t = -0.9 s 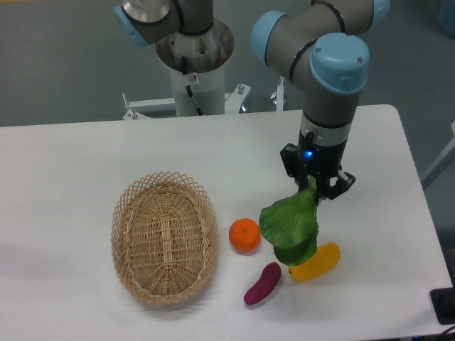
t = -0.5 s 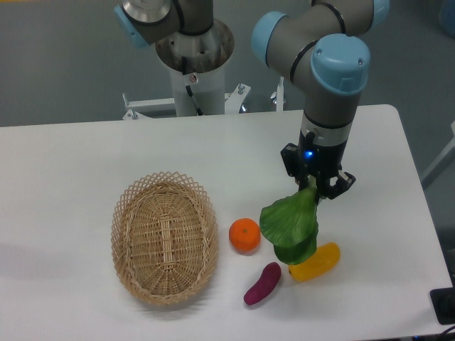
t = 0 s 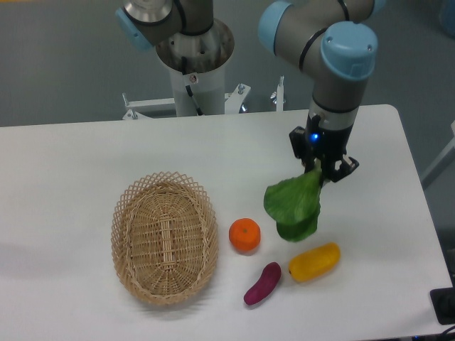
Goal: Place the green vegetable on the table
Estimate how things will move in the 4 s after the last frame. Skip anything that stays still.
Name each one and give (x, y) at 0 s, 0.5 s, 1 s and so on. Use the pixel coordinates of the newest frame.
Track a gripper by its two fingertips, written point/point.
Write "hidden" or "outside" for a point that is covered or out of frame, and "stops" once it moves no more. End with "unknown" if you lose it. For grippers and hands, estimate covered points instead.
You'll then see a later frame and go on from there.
green leafy vegetable: (296, 201) (301, 180) (310, 191) (309, 199) (309, 204) stops
gripper: (323, 187)/(308, 177) (327, 167)/(314, 156) (338, 183)/(327, 173) (329, 188)/(319, 177) (340, 192)/(315, 168) (365, 199)/(331, 178) (396, 186)/(355, 167) (411, 170)/(370, 147) (413, 167)/(373, 144)

